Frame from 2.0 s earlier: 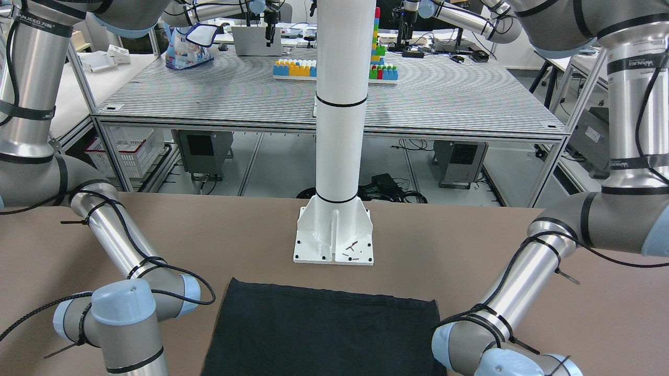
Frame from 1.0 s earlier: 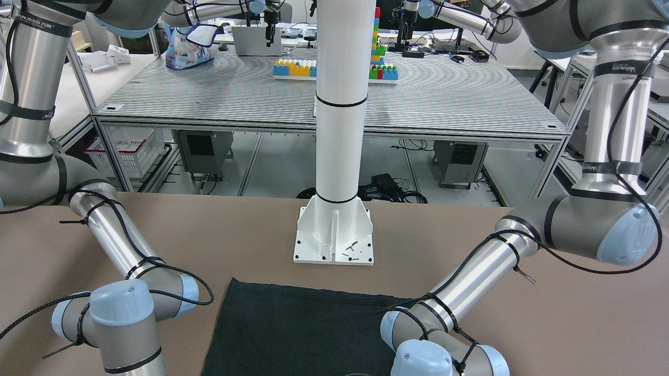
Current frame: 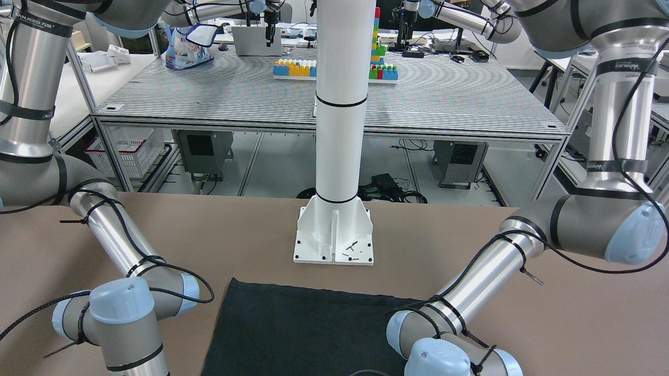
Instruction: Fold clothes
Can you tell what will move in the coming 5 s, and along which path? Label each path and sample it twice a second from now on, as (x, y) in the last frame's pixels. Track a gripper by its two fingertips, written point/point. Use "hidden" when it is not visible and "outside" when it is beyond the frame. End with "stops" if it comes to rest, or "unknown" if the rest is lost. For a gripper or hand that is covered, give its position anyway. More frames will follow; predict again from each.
left gripper: outside outside (229, 362)/(185, 368) (233, 340)/(193, 347) (238, 319)/(201, 328) (241, 306)/(209, 316) (243, 293)/(216, 305) (237, 290)/(211, 300) (231, 287)/(205, 296) (244, 285)/(218, 292) (248, 284)/(228, 290)
right gripper: outside outside outside outside (442, 353)/(479, 359) (438, 339)/(471, 344) (434, 326)/(464, 330) stops

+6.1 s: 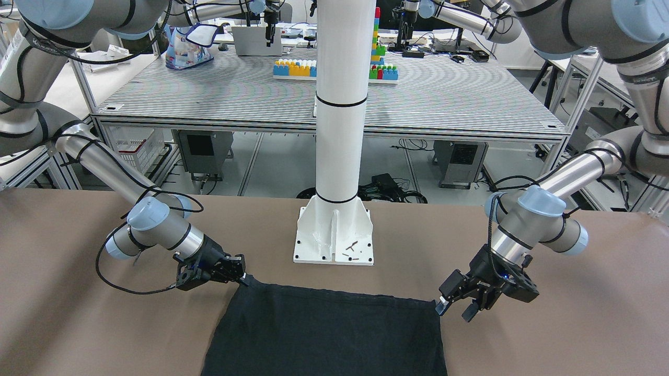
dark garment: (325, 333) (325, 333) (325, 333) (325, 333) (325, 333) (324, 332) (324, 329) (324, 317) (323, 306) (323, 299) (323, 313)
left gripper: (250, 282)/(247, 284) (251, 281)/(248, 283) (253, 279)/(250, 281) (253, 279)/(250, 281) (252, 279)/(249, 281) (251, 278)/(248, 281) (250, 272)/(247, 275) (250, 252)/(247, 256) (250, 233)/(247, 237) (246, 223)/(243, 228) (226, 251)/(223, 256)
right gripper: (439, 313)/(466, 320) (429, 306)/(456, 313) (419, 300)/(447, 306) (416, 303)/(443, 308) (418, 301)/(437, 305) (420, 299)/(429, 302) (419, 289)/(422, 292) (412, 262)/(415, 265) (405, 235)/(407, 238) (404, 220)/(406, 224) (425, 251)/(427, 255)

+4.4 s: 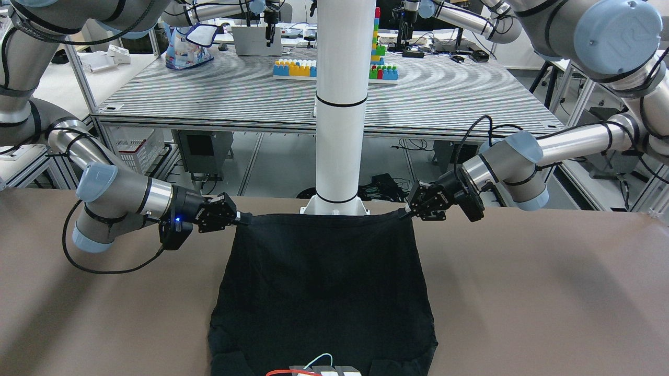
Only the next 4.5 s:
dark garment: (323, 297) (323, 310) (322, 323) (321, 336) (319, 349) (318, 357) stops
left gripper: (250, 217)/(248, 221) (230, 245)/(228, 250) (217, 263)/(214, 268) outside outside outside outside outside outside outside
right gripper: (399, 213)/(401, 217) (420, 245)/(423, 249) (434, 265)/(437, 269) outside outside outside outside outside outside outside

